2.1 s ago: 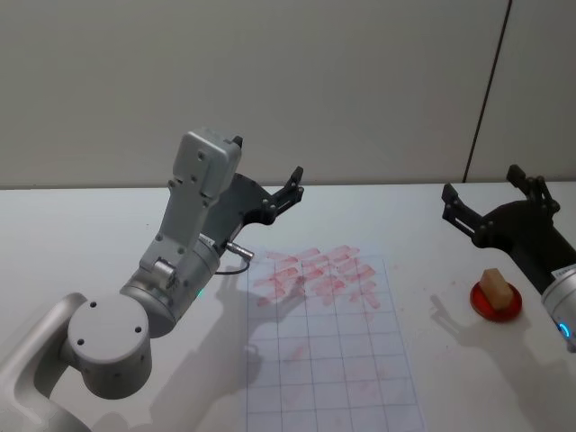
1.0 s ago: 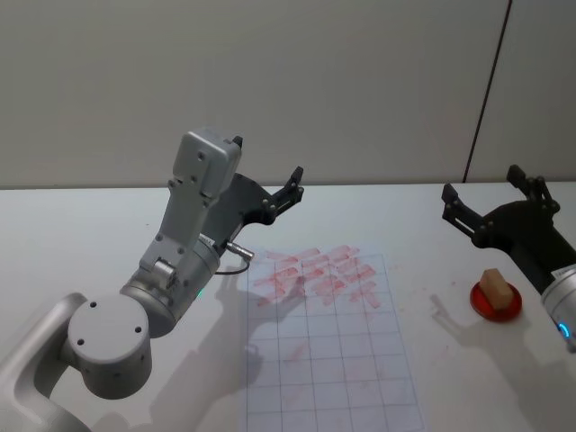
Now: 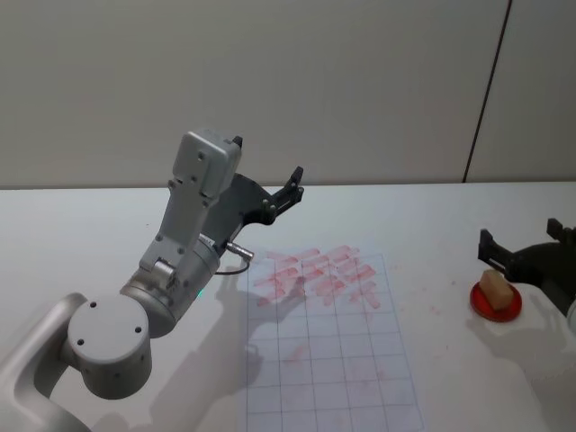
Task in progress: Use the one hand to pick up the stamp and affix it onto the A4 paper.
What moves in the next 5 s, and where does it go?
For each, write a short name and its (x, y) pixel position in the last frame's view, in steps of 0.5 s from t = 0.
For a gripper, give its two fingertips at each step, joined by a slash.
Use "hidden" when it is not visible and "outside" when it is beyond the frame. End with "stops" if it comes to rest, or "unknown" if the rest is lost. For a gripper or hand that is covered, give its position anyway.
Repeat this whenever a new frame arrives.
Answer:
wooden block stamp: (496, 289) (496, 289) (496, 289) (496, 289) (497, 289) (501, 290) (501, 291) (497, 282) (489, 240) (444, 257) (399, 273)
robot's right gripper: (483, 238)/(546, 227) (483, 260)/(543, 248) (476, 275)/(533, 262) (474, 284)/(527, 273) (482, 283)/(511, 276) (496, 287)/(509, 284) (495, 290)/(507, 287) (491, 289)/(504, 286) (484, 240)/(497, 235) (432, 224)/(445, 218) (382, 259)/(394, 252)

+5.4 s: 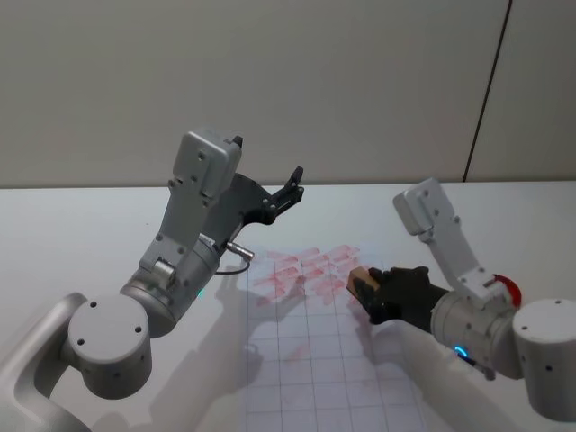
wooden block stamp: (364, 286) (361, 295) (358, 303) (356, 311) (362, 297) (380, 263) (413, 245) (466, 257) (497, 267) (499, 278) (497, 283)
robot's right gripper: (359, 285)/(370, 278) (353, 306)/(364, 298) (350, 317)/(360, 310) (348, 326)/(358, 318) (346, 315)/(356, 308) (350, 260)/(362, 253) (401, 252)/(413, 247) (455, 265)/(468, 261) (488, 276)/(501, 272) (488, 276)/(504, 272) (471, 274)/(513, 262)

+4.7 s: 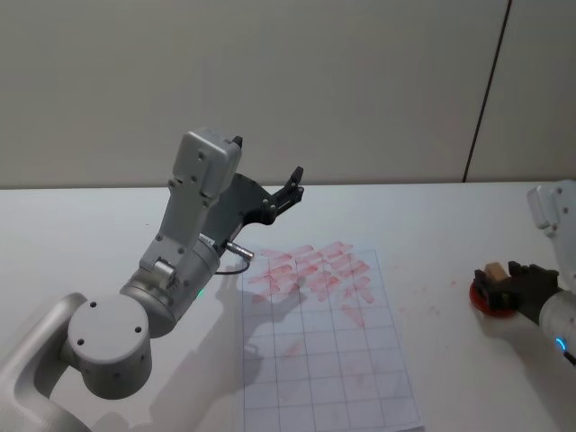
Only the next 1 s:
robot's right gripper: (480, 277)/(506, 270) (468, 264)/(519, 250) (482, 229)/(541, 211)

